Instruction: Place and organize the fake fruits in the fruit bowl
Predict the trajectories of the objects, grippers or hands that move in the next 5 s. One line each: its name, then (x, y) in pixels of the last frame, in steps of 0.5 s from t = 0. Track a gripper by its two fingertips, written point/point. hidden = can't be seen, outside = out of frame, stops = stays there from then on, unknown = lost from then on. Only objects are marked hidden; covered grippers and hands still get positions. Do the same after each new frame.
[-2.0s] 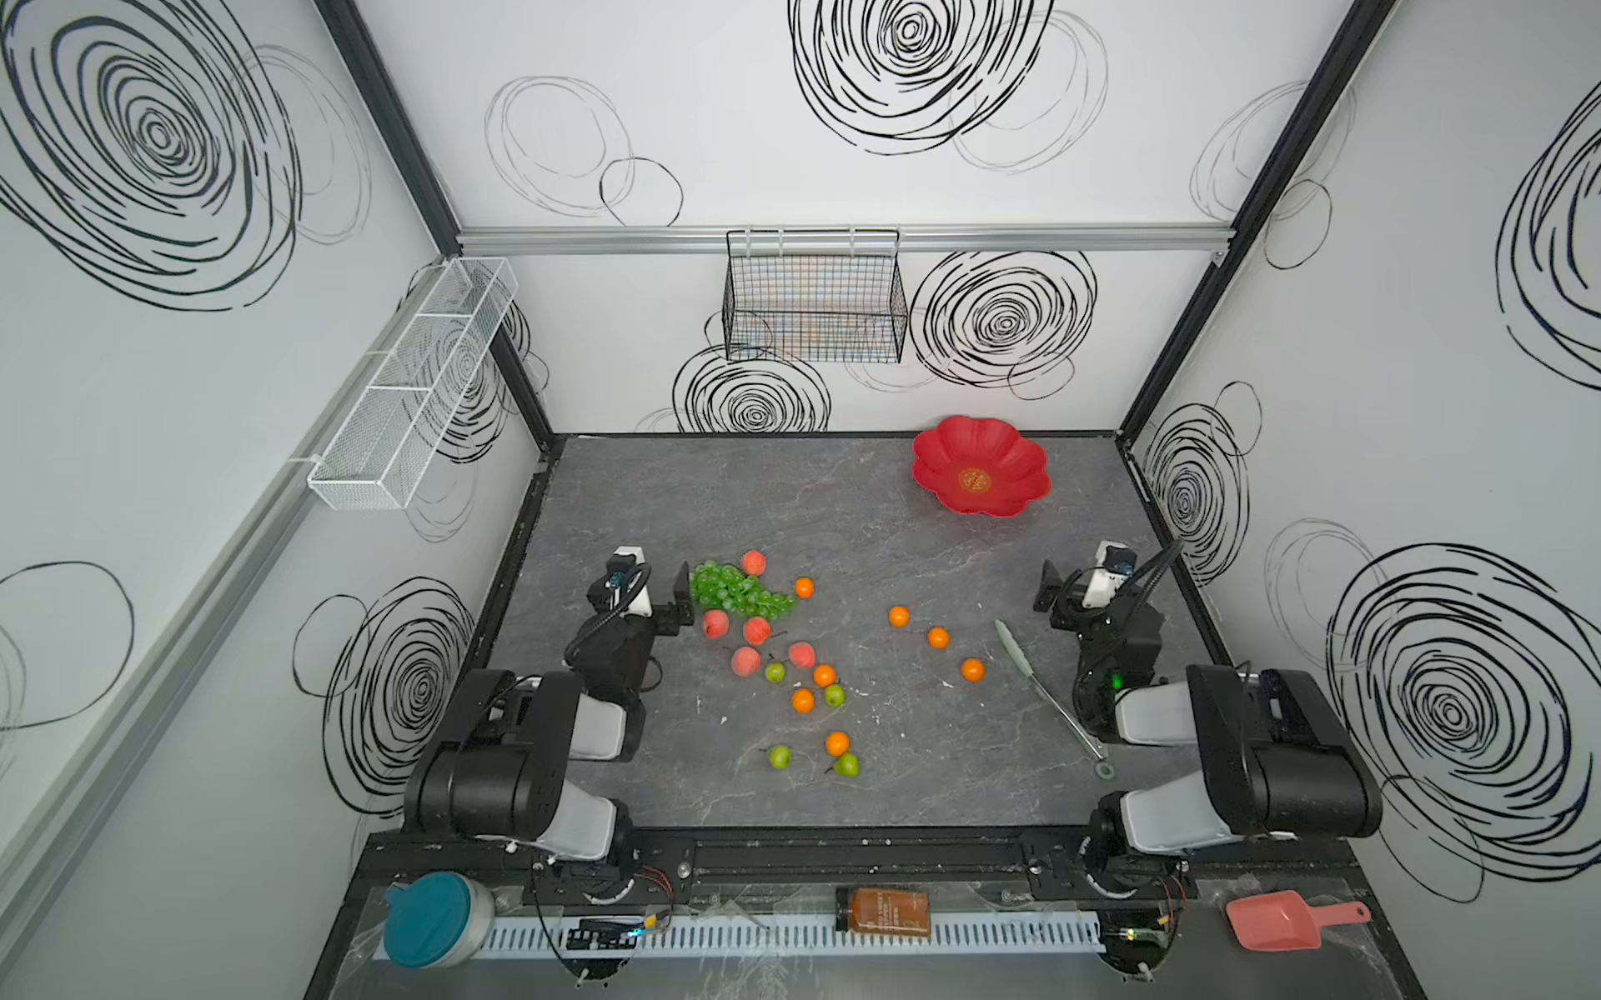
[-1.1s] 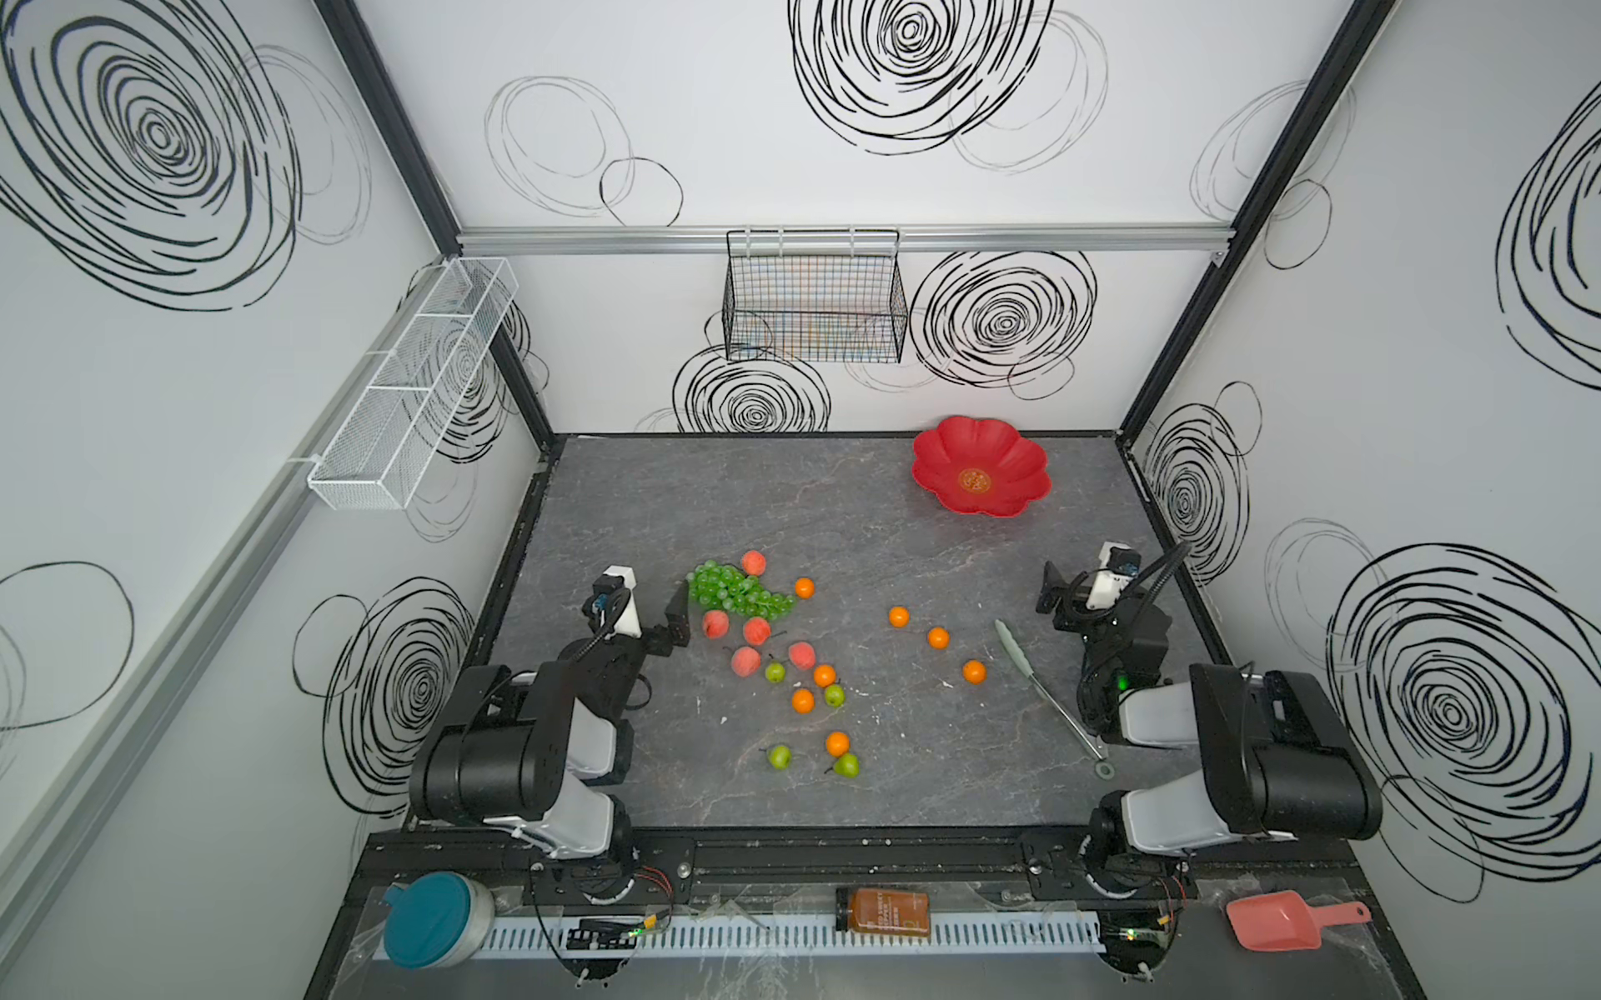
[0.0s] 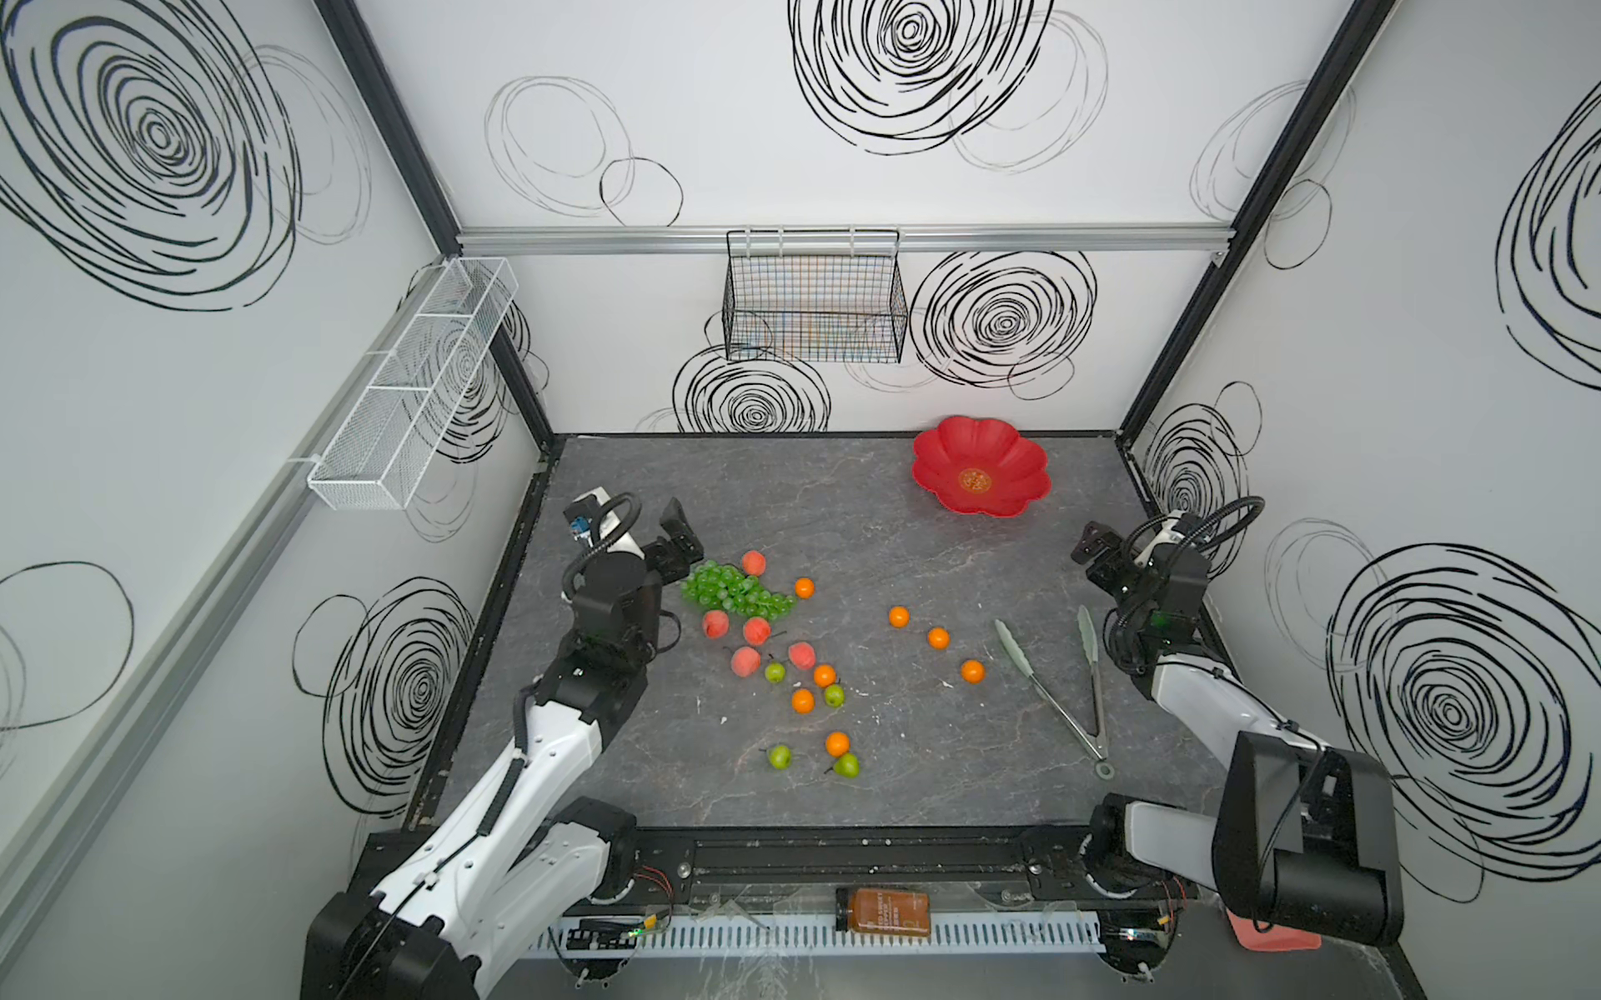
red flower-shaped bowl: (978, 465) (978, 465) (978, 465) (972, 465) (963, 465) (938, 473) (892, 506) (876, 527) stops
left gripper: (675, 500)/(640, 510) (737, 506)/(714, 513) (877, 516)/(861, 515) (890, 511)/(875, 506) (871, 503)/(856, 495) (842, 494)/(828, 484) (823, 494)/(810, 484) (838, 505)/(824, 495) (821, 496)/(810, 484) (735, 516)/(720, 496) (677, 554)/(661, 536)
right gripper: (1076, 547)/(1093, 522) (1046, 519)/(1061, 499) (1016, 507)/(1034, 489) (1008, 508)/(1023, 492) (1005, 512)/(1017, 498) (987, 518)/(997, 507) (948, 545)/(957, 535) (930, 558)/(939, 548) (944, 537)/(956, 522) (886, 548)/(901, 533) (802, 559)/(821, 545)

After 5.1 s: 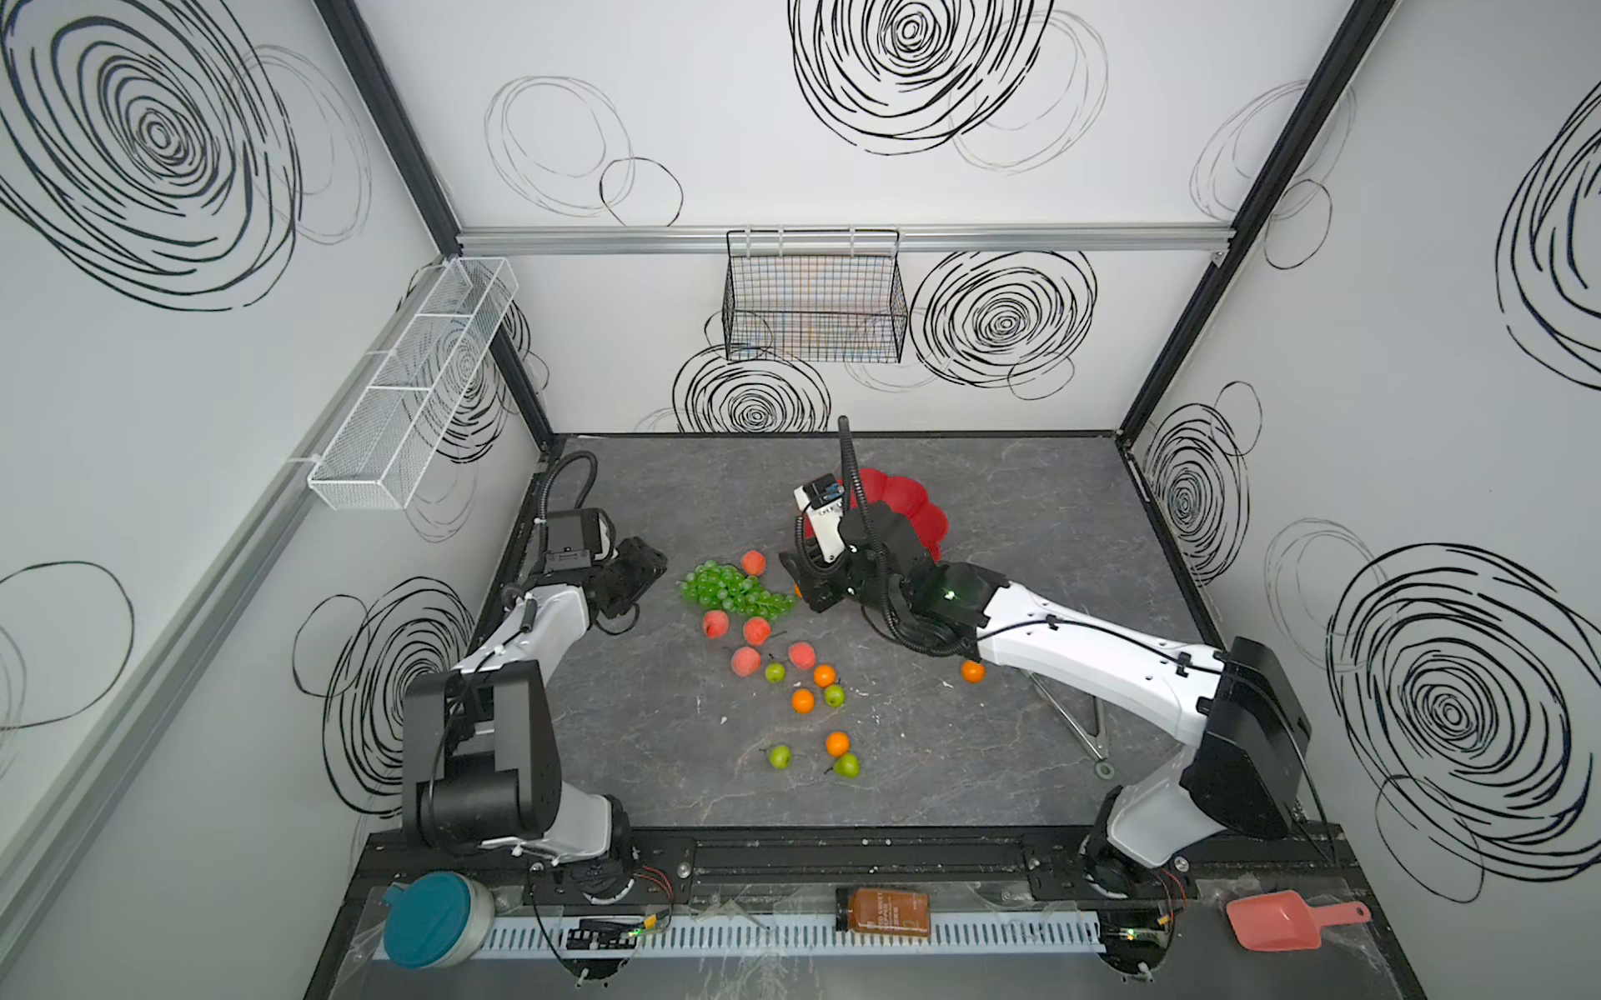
left gripper: (665, 565)/(650, 547) (670, 568)/(653, 553) (673, 571)/(655, 557) (673, 572)/(656, 557) (675, 572)/(661, 557) (683, 575)/(671, 561) (687, 576)/(679, 565) (685, 577)/(681, 571) (685, 571)/(682, 566) (684, 556)/(681, 551) (696, 539)/(693, 534)

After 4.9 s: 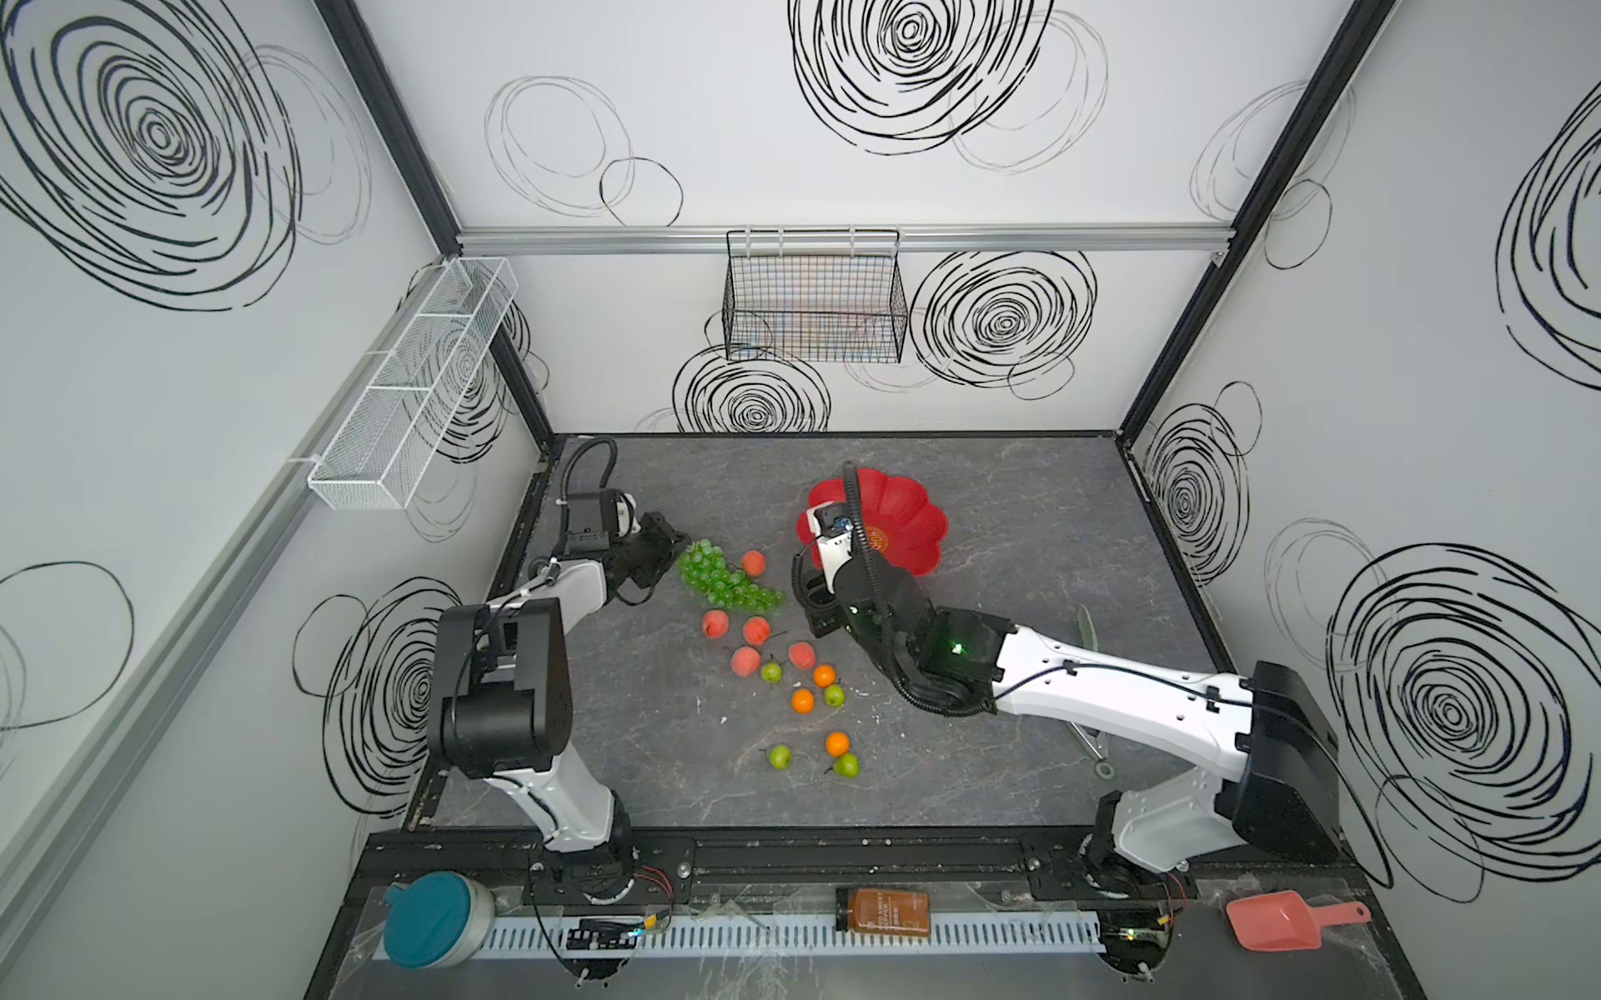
green grape bunch: (725, 580) (735, 570) (733, 527) (798, 522) (863, 517) (876, 528) (871, 530) (854, 528) (842, 528) stops
left gripper: (691, 542)/(688, 537) (718, 525)/(713, 520) (728, 490)/(725, 485) (802, 480)/(799, 475) (876, 470)/(873, 465) (890, 493)/(888, 488) (879, 497)/(877, 492) (848, 500)/(845, 495) (826, 503)/(824, 498) stops
right gripper: (793, 565)/(813, 555) (850, 547)/(870, 540) (896, 522)/(913, 517) (922, 520)/(939, 512) (948, 517)/(966, 507) (946, 526)/(964, 516) (943, 532)/(961, 522) stops

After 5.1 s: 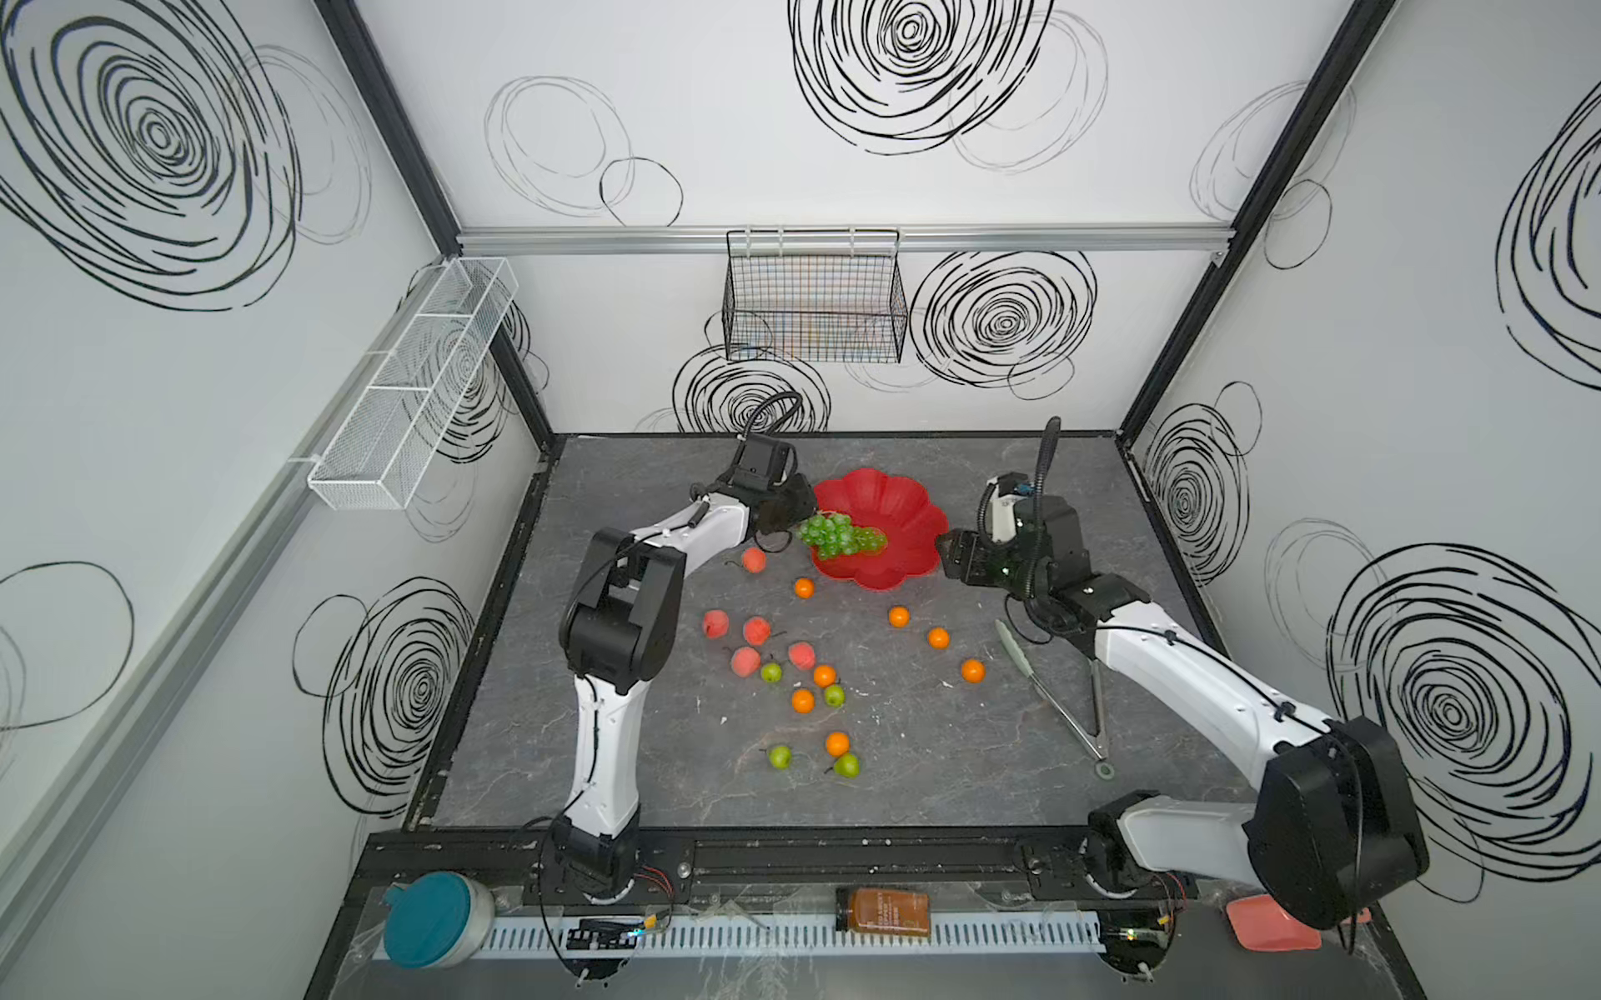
left gripper: (818, 512)/(816, 507) (825, 515)/(823, 507) (835, 517)/(827, 500) (837, 484)/(825, 462) (829, 516)/(817, 498) (824, 618)/(810, 604) (870, 657)/(849, 649) (877, 662)/(855, 654) (873, 667)/(853, 660) (871, 667)/(851, 660) (860, 642)/(841, 635)
right gripper: (938, 542)/(956, 530) (938, 542)/(956, 530) (938, 542)/(956, 530) (925, 550)/(944, 543) (912, 583)/(932, 576) (909, 626)/(930, 617) (926, 636)/(951, 630) (926, 642)/(950, 635) (928, 642)/(948, 635) (928, 642)/(948, 635) (926, 625)/(946, 618)

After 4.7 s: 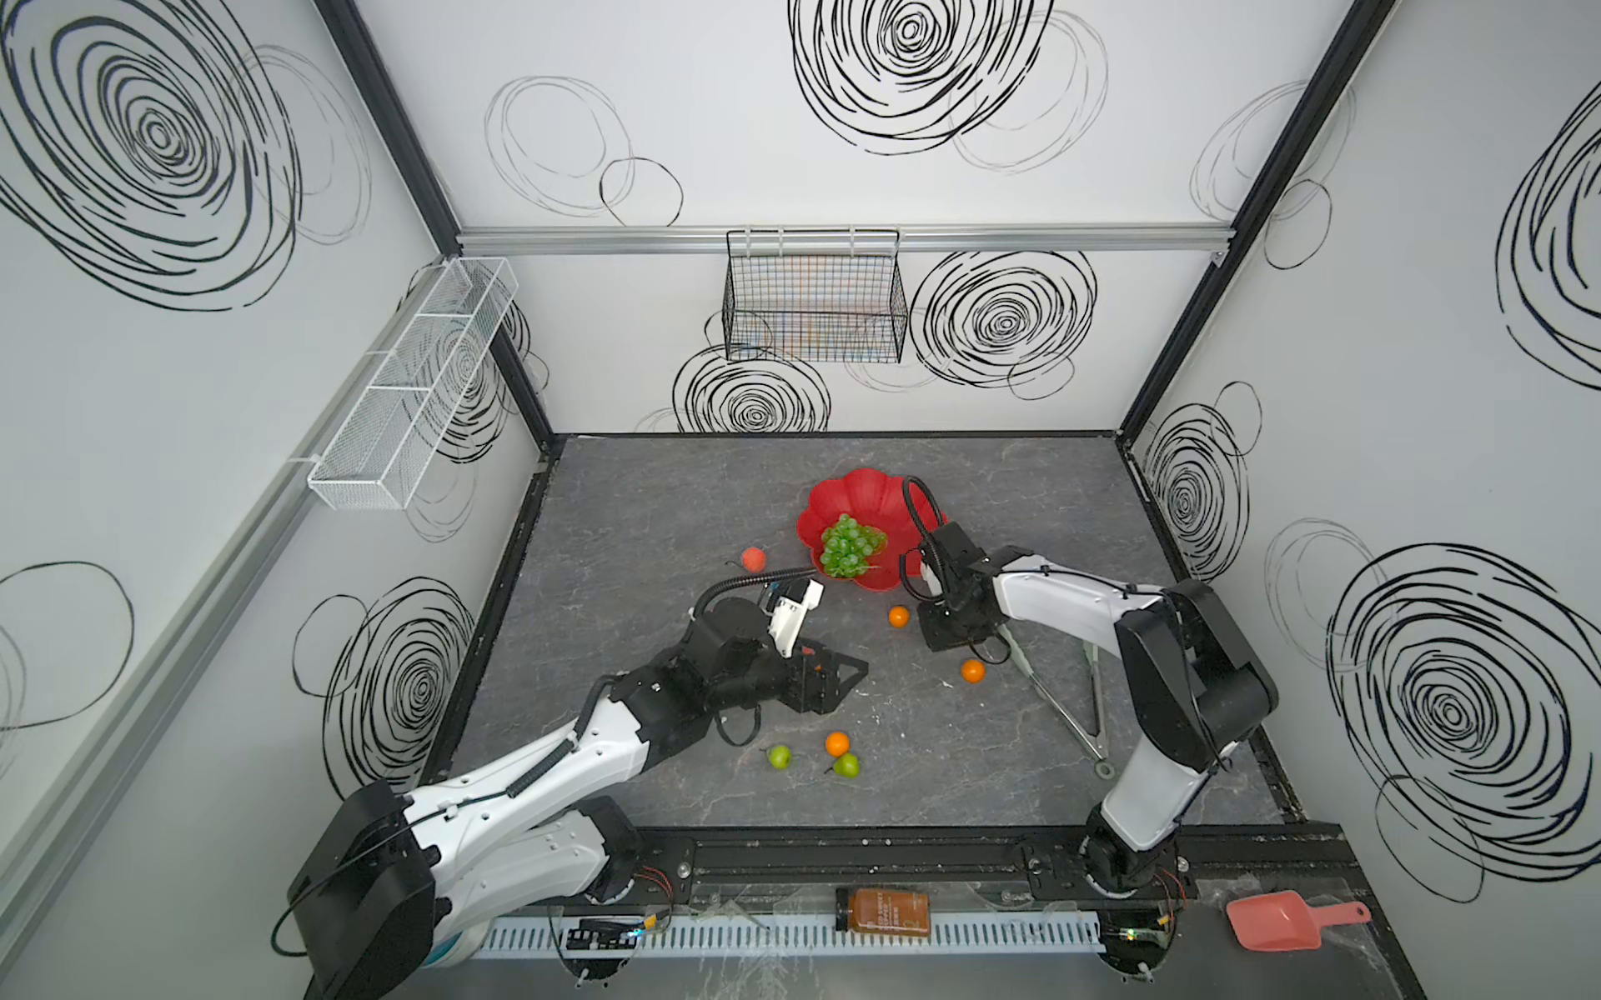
left gripper: (868, 665)/(848, 657) (853, 623)/(836, 615) (853, 537)/(836, 527) (828, 545)/(813, 532) (832, 581)/(816, 567) (834, 607)/(816, 594) (829, 594)/(809, 586) (877, 659)/(854, 651) (910, 720)/(886, 709) stops
right gripper: (926, 640)/(946, 632) (926, 612)/(946, 605) (898, 560)/(918, 552) (878, 560)/(898, 552) (874, 560)/(897, 551) (875, 560)/(899, 550) (898, 562)/(916, 548) (929, 613)/(949, 599) (950, 659)/(976, 650) (957, 673)/(985, 664) (962, 675)/(984, 665)

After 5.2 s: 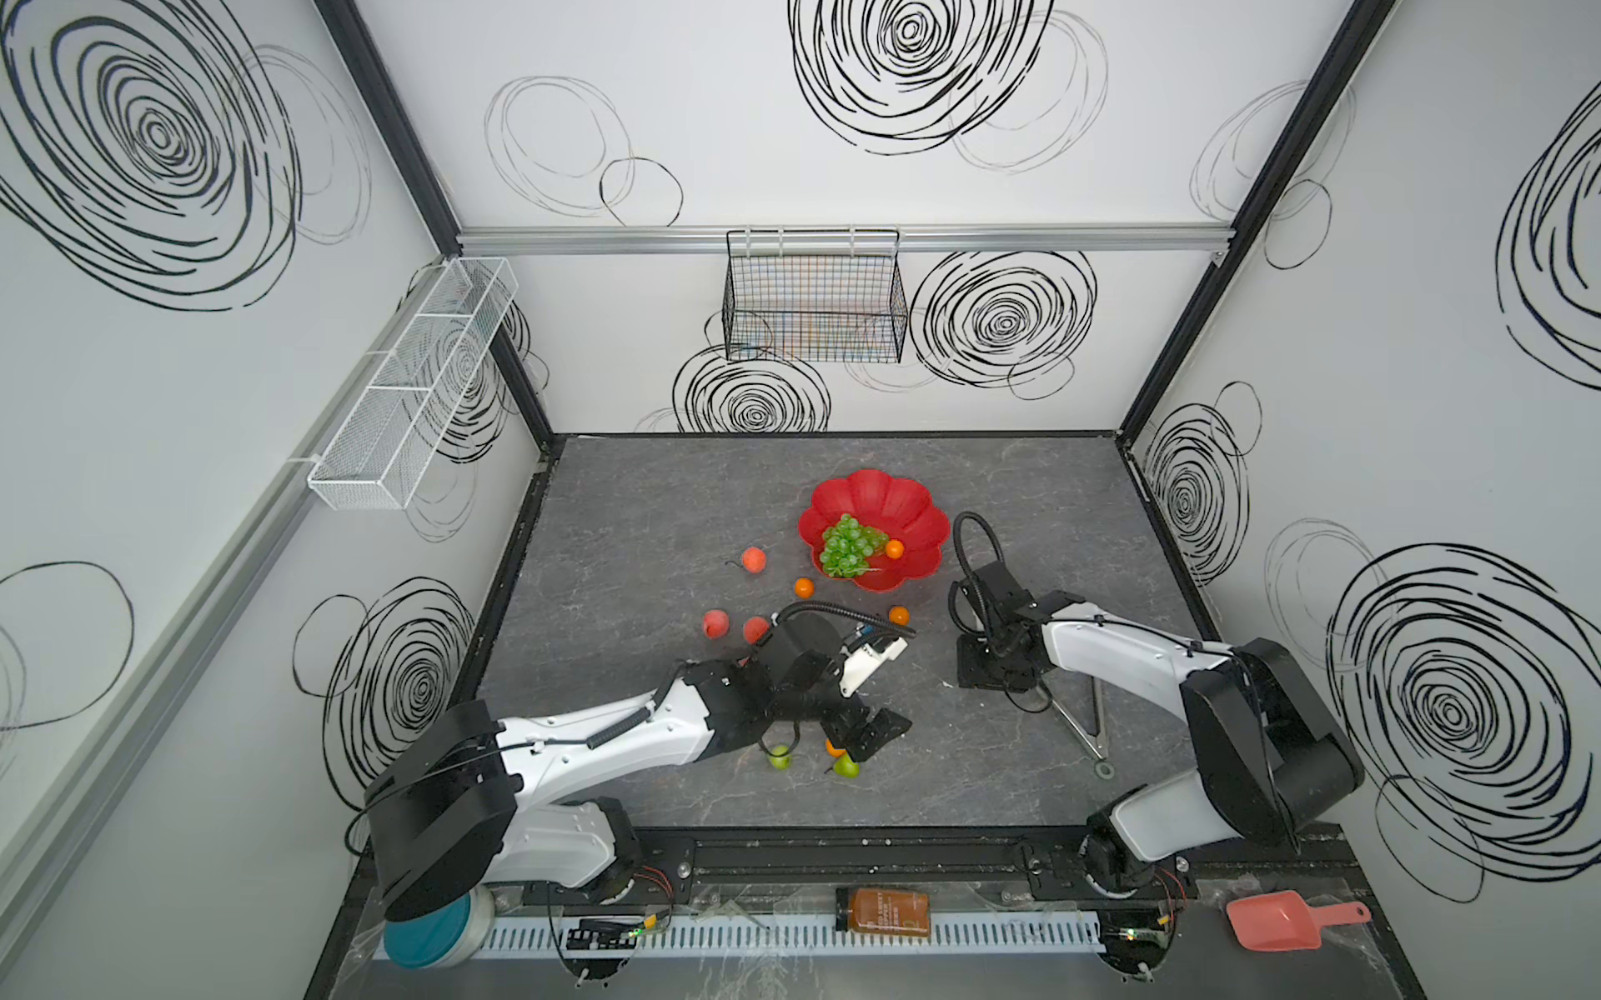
left gripper: (910, 725)/(886, 712) (909, 723)/(884, 711) (897, 681)/(872, 670) (875, 604)/(852, 595) (858, 563)/(837, 555) (845, 555)/(825, 546) (832, 547)/(814, 537) (810, 554)/(788, 551) (817, 634)/(792, 632) (837, 666)/(812, 661) (841, 665)/(816, 660)
right gripper: (963, 675)/(983, 665) (961, 673)/(981, 663) (949, 644)/(969, 635) (928, 592)/(948, 584) (910, 566)/(931, 558) (896, 563)/(918, 555) (882, 561)/(904, 551) (887, 553)/(907, 541) (902, 611)/(922, 596) (896, 638)/(918, 626) (886, 630)/(910, 618)

